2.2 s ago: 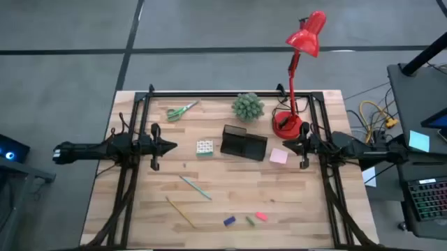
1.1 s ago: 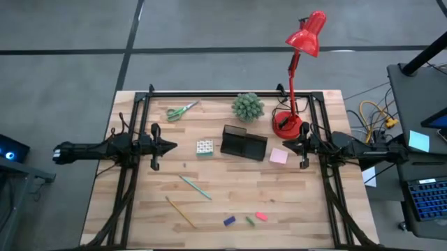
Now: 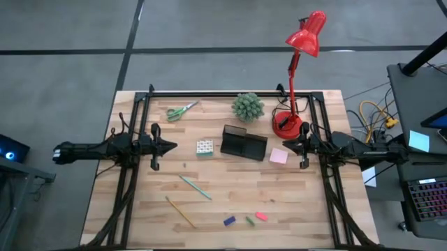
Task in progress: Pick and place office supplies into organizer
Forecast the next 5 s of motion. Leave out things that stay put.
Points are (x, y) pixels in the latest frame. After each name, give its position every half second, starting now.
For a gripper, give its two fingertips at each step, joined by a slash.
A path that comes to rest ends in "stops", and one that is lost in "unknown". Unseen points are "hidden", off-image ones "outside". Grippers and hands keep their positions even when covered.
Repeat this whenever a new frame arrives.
robot's left gripper: (177, 147)/(177, 147) (177, 147)/(177, 147) (177, 147)/(177, 147) (177, 147)/(177, 147) (177, 147)/(177, 147) (177, 146)/(177, 146) (177, 145)/(177, 145) (175, 143)/(175, 143) (172, 139)/(172, 139) (170, 133)/(170, 137) (170, 132)/(171, 138)
robot's right gripper: (283, 144)/(283, 143) (283, 144)/(283, 143) (283, 144)/(283, 143) (283, 144)/(283, 143) (283, 144)/(283, 143) (286, 140)/(286, 139) (287, 139)/(287, 138) (291, 136)/(291, 135) (291, 142)/(290, 138) (291, 136)/(291, 126) (280, 146)/(278, 136)

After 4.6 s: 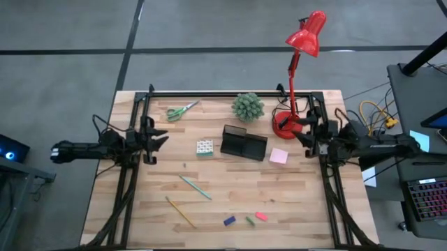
robot's right gripper: (290, 130)/(291, 120) (276, 148)/(274, 139) (271, 160)/(271, 151) (283, 168)/(285, 160) (279, 168)/(281, 160) (278, 166)/(280, 158) (280, 165)/(282, 158) (280, 164)/(281, 161) stops

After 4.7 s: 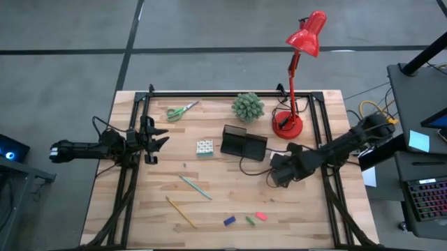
pink sticky note pad: (279, 158) (271, 153) (264, 148) (257, 145) (255, 144) (255, 144) (255, 144) (256, 148) stops
robot's right gripper: (280, 164)/(280, 163) (281, 162)/(281, 162) (265, 154)/(265, 154) (260, 151)/(260, 151) (259, 149)/(259, 149) (259, 150)/(259, 150) (259, 149)/(259, 149) (258, 150)/(259, 148) (254, 151)/(256, 145) (249, 169)/(248, 165) (265, 158)/(265, 155)

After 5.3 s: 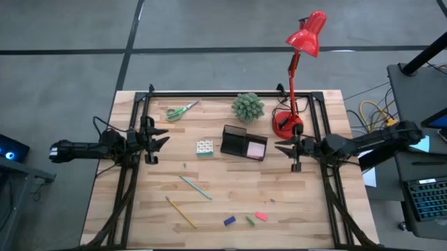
robot's left gripper: (171, 133)/(172, 138) (174, 135)/(174, 141) (183, 136)/(184, 141) (205, 133)/(206, 143) (210, 143)/(210, 154) (205, 146)/(206, 157) (202, 145)/(203, 155) (202, 145)/(203, 155) (202, 146)/(203, 155) (202, 149)/(202, 153) (202, 150)/(202, 150)
robot's right gripper: (274, 146)/(274, 144) (284, 142)/(284, 140) stops

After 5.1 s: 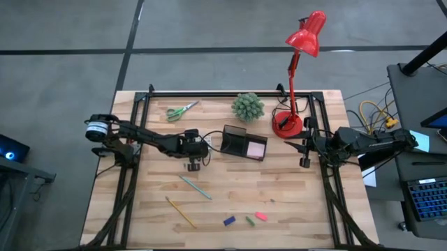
patterned white and teal box: (203, 144) (205, 144) (207, 149) (224, 150) (241, 152) (255, 153) (256, 149) stops
robot's left gripper: (202, 150)/(202, 150) (203, 148)/(203, 148) (203, 153)/(203, 153) (211, 159)/(211, 159) (235, 162)/(235, 162) (249, 155)/(249, 155) (250, 150)/(250, 150) (251, 149)/(251, 149) (251, 147)/(251, 147) stops

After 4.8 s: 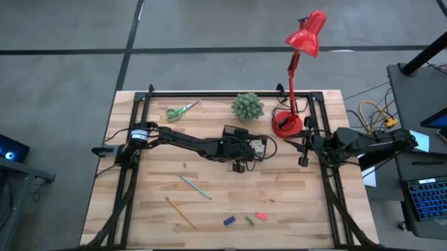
robot's left gripper: (251, 146)/(251, 149) (256, 145)/(255, 150) (253, 160)/(252, 165) (227, 166)/(226, 170) (201, 153)/(203, 158) (179, 159)/(183, 161) (179, 161)/(183, 163) (181, 163)/(184, 165) stops

